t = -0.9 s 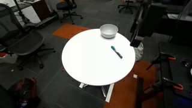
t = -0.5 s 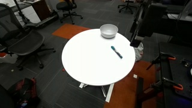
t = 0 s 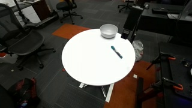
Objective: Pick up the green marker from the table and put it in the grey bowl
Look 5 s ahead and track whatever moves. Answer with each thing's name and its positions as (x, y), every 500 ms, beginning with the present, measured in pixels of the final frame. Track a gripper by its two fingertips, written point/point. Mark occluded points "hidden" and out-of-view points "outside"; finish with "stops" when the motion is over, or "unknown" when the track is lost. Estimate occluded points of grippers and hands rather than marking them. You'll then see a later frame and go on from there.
green marker: (117, 52) (117, 52) (117, 52) (117, 52) (117, 52) (117, 52) (117, 52) (117, 52) (117, 52) (115, 45) (113, 32)
gripper: (128, 28)/(124, 38) (125, 28)/(115, 35) (125, 35)/(114, 39) (126, 41)/(115, 45) (125, 45)/(115, 48) (123, 47)/(114, 51) (123, 48)/(114, 52) (120, 50)/(115, 52) (117, 51)/(116, 51) (116, 45)/(114, 46) (114, 30)/(112, 31)

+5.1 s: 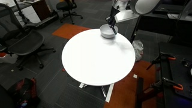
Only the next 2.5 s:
green marker: (112, 28) (110, 22) (109, 25) (109, 28) (108, 32) (108, 32)
gripper: (113, 27)/(111, 27) (111, 20)/(109, 20) (111, 22)/(109, 22) (109, 23)/(108, 24) (111, 22)/(104, 23) (112, 21)/(103, 22)

